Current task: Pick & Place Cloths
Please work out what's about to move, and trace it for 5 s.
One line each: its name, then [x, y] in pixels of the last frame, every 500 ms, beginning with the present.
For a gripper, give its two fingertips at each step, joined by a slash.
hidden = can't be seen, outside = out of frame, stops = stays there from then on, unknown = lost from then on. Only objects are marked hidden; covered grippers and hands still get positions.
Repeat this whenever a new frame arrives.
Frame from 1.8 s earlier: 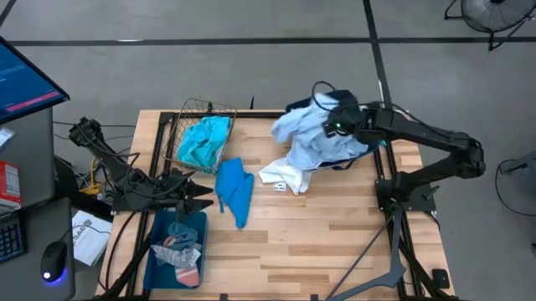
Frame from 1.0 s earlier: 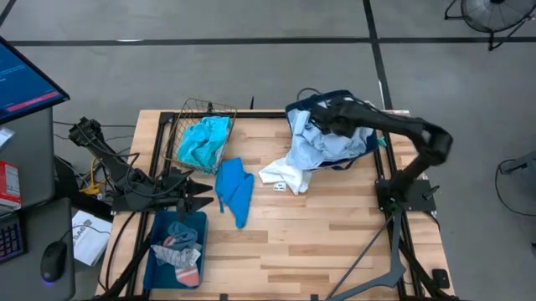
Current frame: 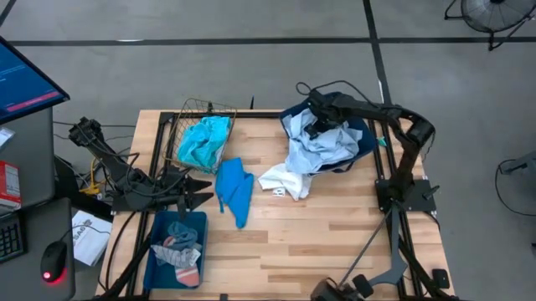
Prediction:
robot's right gripper: [322, 129]/[326, 127] [321, 116]/[332, 110] [303, 170]/[305, 156] [302, 174]/[300, 161] [303, 160]/[303, 159] [334, 127]/[334, 127] [332, 144]/[332, 144] [327, 131]/[332, 129] [319, 133]/[328, 125] [301, 193]/[310, 185] [294, 197]/[305, 192]

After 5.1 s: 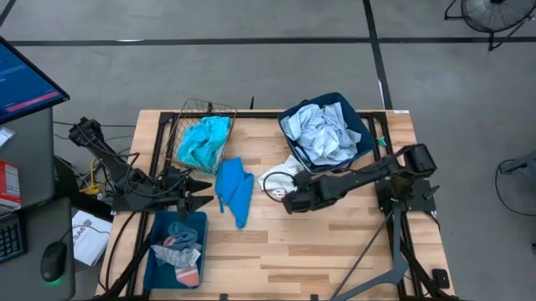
white cloth: [286, 178] [281, 177] [280, 181] [270, 193] [250, 191] [247, 196] [246, 184] [228, 154] [203, 121] [204, 131] [211, 139]
robot's left gripper: [211, 185]/[213, 197] [211, 185]/[213, 197] [213, 180]/[214, 195] [228, 179]/[228, 198] [247, 175]/[249, 195] [256, 175]/[258, 192] [261, 178]/[262, 179] [232, 131]/[232, 131] [199, 91]/[199, 91] [208, 113]/[208, 113] [213, 138]/[214, 138]
robot's right gripper: [293, 194]/[304, 188] [290, 187]/[291, 187] [273, 179]/[274, 179] [260, 169]/[260, 169] [255, 170]/[255, 170] [242, 186]/[242, 186] [241, 189]/[241, 189] [260, 167]/[260, 163] [276, 158]/[277, 153] [276, 179]/[278, 175] [277, 180]/[279, 175]

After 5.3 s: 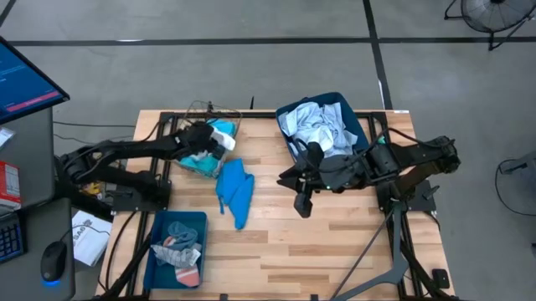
robot's left gripper: [213, 137]/[218, 140] [201, 118]/[213, 125] [195, 116]/[206, 121] [199, 132]/[210, 138] [199, 125]/[210, 131] [194, 110]/[205, 115] [220, 129]/[220, 129] [232, 176]/[232, 176] [244, 192]/[244, 199] [245, 182]/[248, 199] [244, 186]/[248, 199]
robot's right gripper: [277, 181]/[279, 176] [278, 182]/[279, 178] [278, 183]/[280, 178] [280, 189]/[281, 184] [281, 192]/[282, 187] [281, 193]/[282, 188] [281, 195]/[282, 191] [283, 204]/[284, 200] [282, 206]/[283, 201] stops

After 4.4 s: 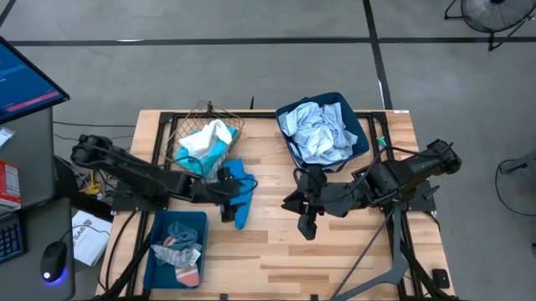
white cloth: [206, 138] [206, 138] [206, 138] [206, 138] [205, 139] [206, 140] [210, 141] [213, 143] [214, 144] stops
bright blue cloth: [236, 191] [244, 192] [251, 194] [244, 175] [216, 126] [207, 130] [207, 143] [211, 146] [211, 143] [211, 143] [213, 147]
robot's left gripper: [245, 186]/[247, 202] [244, 184]/[249, 199] [248, 197]/[248, 197] [248, 161]/[248, 161] [210, 104]/[210, 104] [203, 121]/[203, 121] [203, 141]/[204, 141] [210, 140]/[218, 148] [216, 123]/[224, 132] [201, 120]/[203, 121] [202, 152]/[203, 152]
robot's right gripper: [282, 206]/[283, 201] [283, 208]/[284, 204] [283, 209]/[284, 205] [283, 209]/[284, 204] [283, 207]/[284, 202] [283, 207]/[284, 202] [283, 207]/[284, 202] [283, 207]/[284, 203] [282, 205]/[283, 200] [279, 187]/[280, 182] [278, 187]/[279, 182]

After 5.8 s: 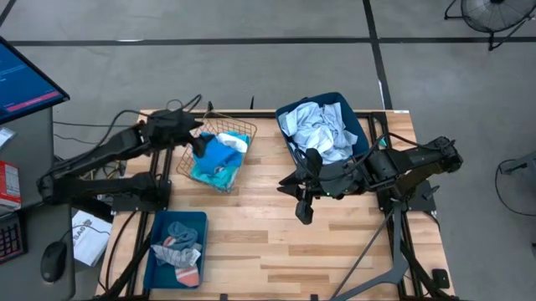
robot's left gripper: [204, 124]/[215, 135] [168, 102]/[168, 104] [166, 122]/[166, 122] [188, 134]/[188, 134] [204, 157]/[204, 157] [200, 173]/[200, 173] [202, 187]/[202, 187] [208, 189]/[208, 189] stops
robot's right gripper: [278, 189]/[279, 184] [287, 164]/[287, 160] [360, 119]/[360, 119] [371, 135]/[371, 134] [367, 143]/[367, 143] [360, 153]/[360, 153] [356, 159]/[356, 159] [346, 167]/[346, 167] [341, 171]/[341, 171] stops

